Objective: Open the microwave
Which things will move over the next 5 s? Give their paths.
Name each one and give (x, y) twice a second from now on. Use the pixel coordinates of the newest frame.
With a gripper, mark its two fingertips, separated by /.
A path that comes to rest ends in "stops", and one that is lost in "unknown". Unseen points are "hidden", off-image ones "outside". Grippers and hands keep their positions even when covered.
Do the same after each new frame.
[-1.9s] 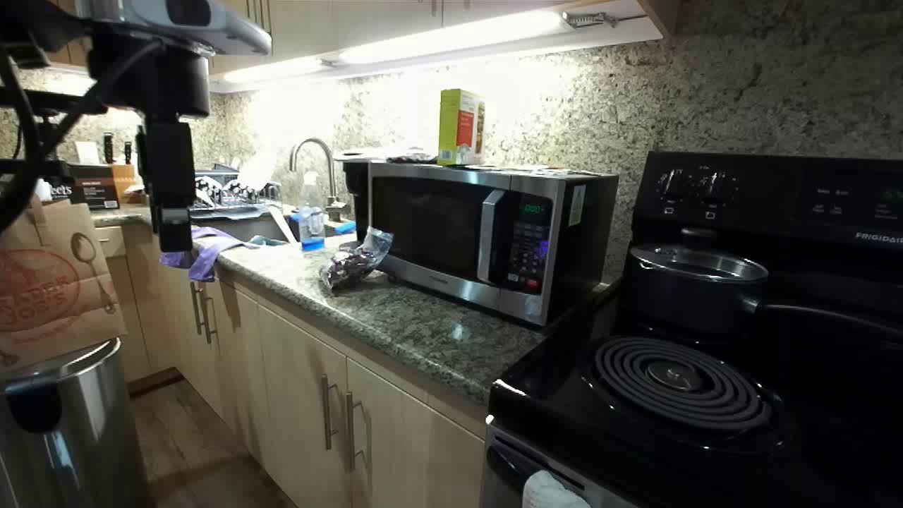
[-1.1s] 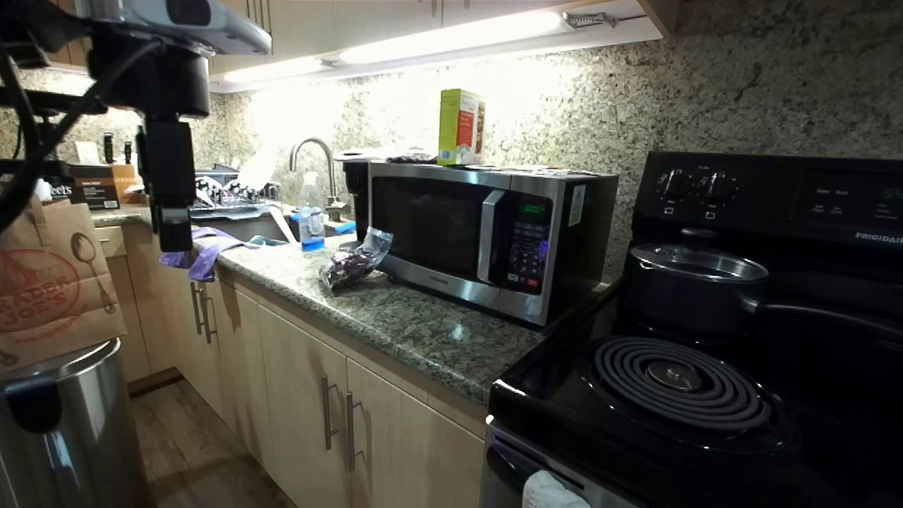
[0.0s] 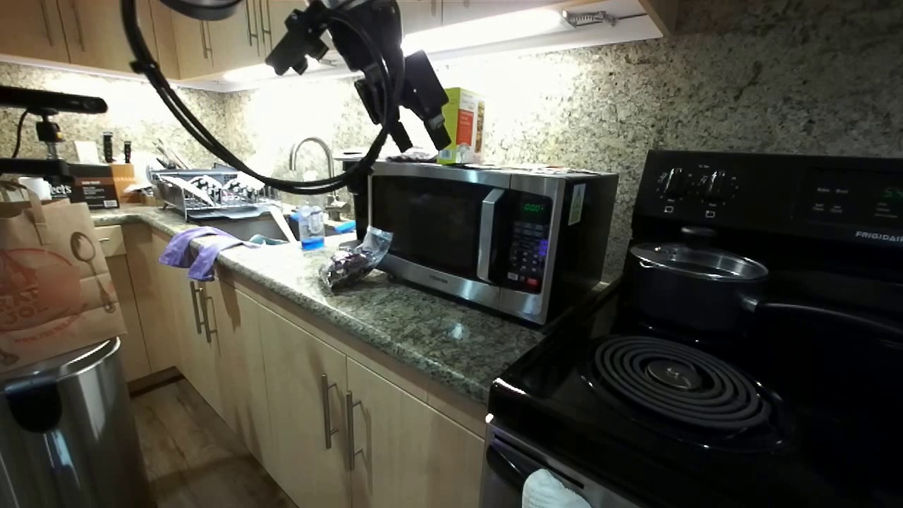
gripper: (442, 149)/(408, 152) (451, 152)/(417, 153) (476, 192)/(444, 179) (444, 261)/(416, 240) (448, 261)/(420, 240) (461, 246)/(433, 226) (484, 232)/(459, 214) (483, 255)/(470, 245) (478, 254)/(477, 253) (434, 236)/(431, 235) (434, 244)/(422, 239)

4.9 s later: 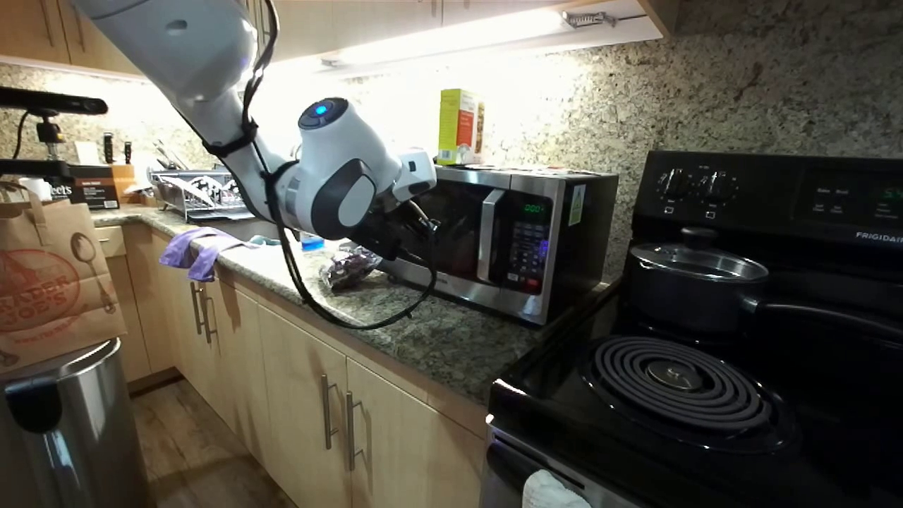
gripper: (434, 244)/(423, 239) (452, 250)/(429, 240) (456, 262)/(423, 249) (471, 256)/(436, 246) (512, 238)/(473, 233) (515, 241)/(478, 236) (506, 245)/(487, 243) (495, 246)/(492, 245) (495, 244)/(492, 244) (495, 243)/(492, 243) (486, 235)/(483, 235)

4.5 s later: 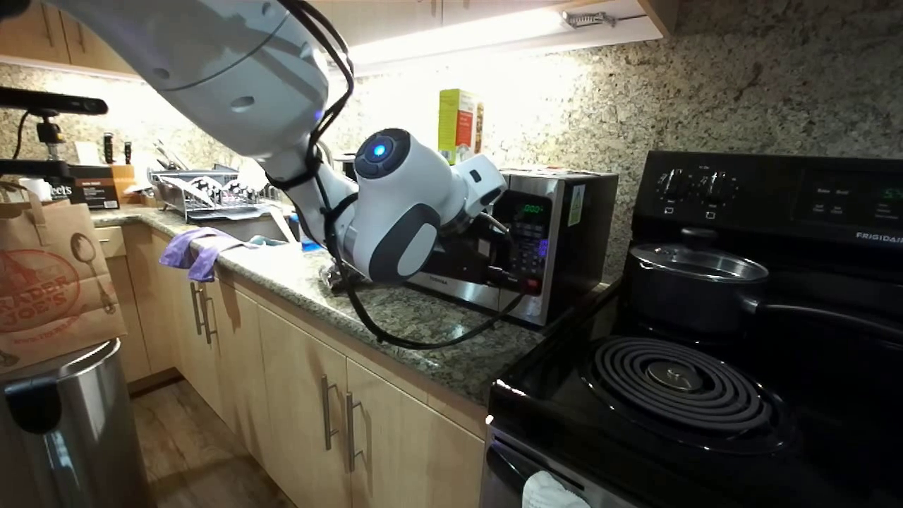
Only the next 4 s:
gripper: (495, 243)/(492, 243) (487, 236)/(484, 236) (487, 230)/(468, 228) (493, 219)/(455, 211) (439, 231)/(403, 220) (437, 233)/(402, 222) (410, 250)/(377, 240) (347, 239)/(317, 230) (348, 243)/(318, 233)

